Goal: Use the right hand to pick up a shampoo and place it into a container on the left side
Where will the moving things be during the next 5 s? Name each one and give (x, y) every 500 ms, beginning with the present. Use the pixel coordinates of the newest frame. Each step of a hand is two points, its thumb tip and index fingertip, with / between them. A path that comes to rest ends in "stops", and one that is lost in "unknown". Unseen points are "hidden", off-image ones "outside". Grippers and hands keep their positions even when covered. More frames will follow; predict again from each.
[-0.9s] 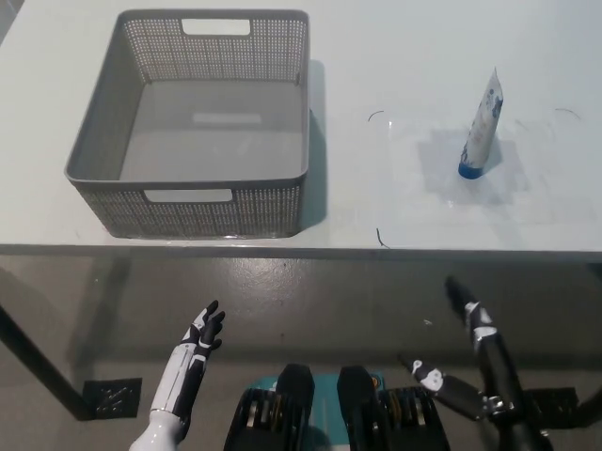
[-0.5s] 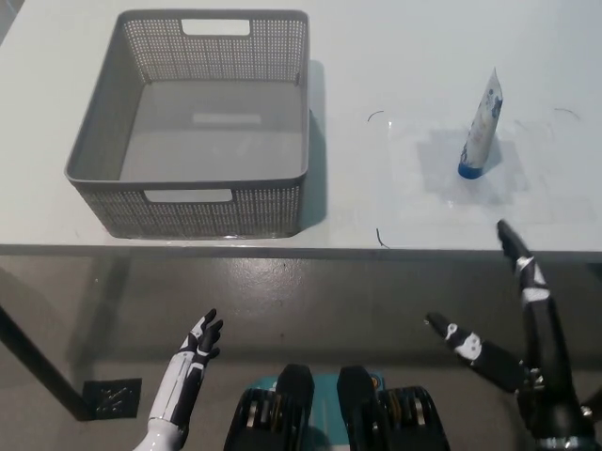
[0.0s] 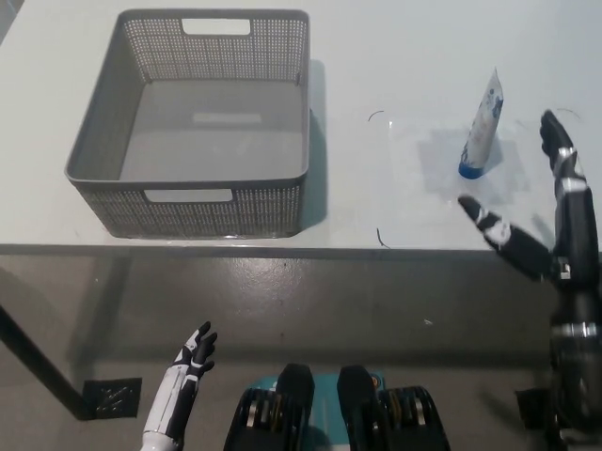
white shampoo tube with blue cap: (483, 130) (483, 130) (483, 130) (483, 130) (481, 130) (476, 134) (489, 139) (465, 28) (354, 3) (227, 42) (205, 90)
left hand: (215, 334)/(209, 322) (211, 334)/(204, 322) (209, 332)/(202, 321) (209, 328)/(201, 317) (210, 324)/(203, 313) (212, 315)/(204, 304) (212, 313)/(204, 302) (210, 308)/(203, 297) (217, 309)/(209, 297) (223, 308)/(216, 296) (225, 304)/(218, 293)
right hand: (461, 198)/(547, 111) (468, 132)/(543, 71) (467, 111)/(532, 69) (451, 123)/(513, 86) (441, 128)/(499, 107) (456, 131)/(456, 123) (470, 133)/(466, 116) (440, 28)/(443, 19) (337, 1)/(340, 0) (206, 32)/(195, 11) (178, 61)/(173, 30)

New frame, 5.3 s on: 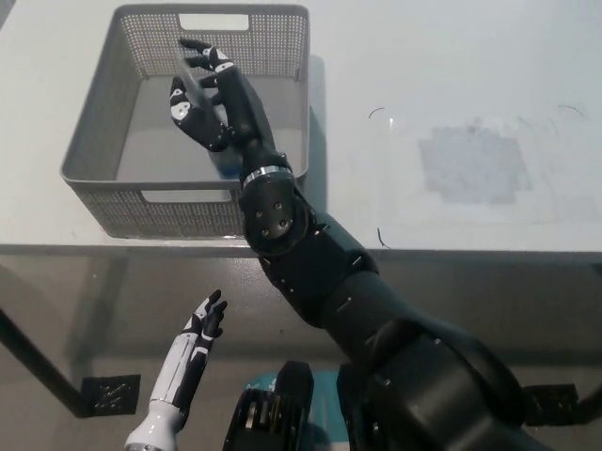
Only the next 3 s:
white shampoo tube with blue cap: (208, 118) (235, 144) stops
left hand: (226, 302)/(219, 290) (226, 299)/(219, 288) (224, 295)/(217, 284) (224, 297)/(217, 286) (222, 308)/(216, 297) (220, 313)/(214, 302) (219, 313)/(213, 302)
right hand: (176, 78)/(180, 41) (160, 81)/(198, 23) (209, 0)/(289, 0) (369, 74)/(462, 17) (454, 218)/(530, 145) (458, 291)/(519, 237) (450, 304)/(505, 256)

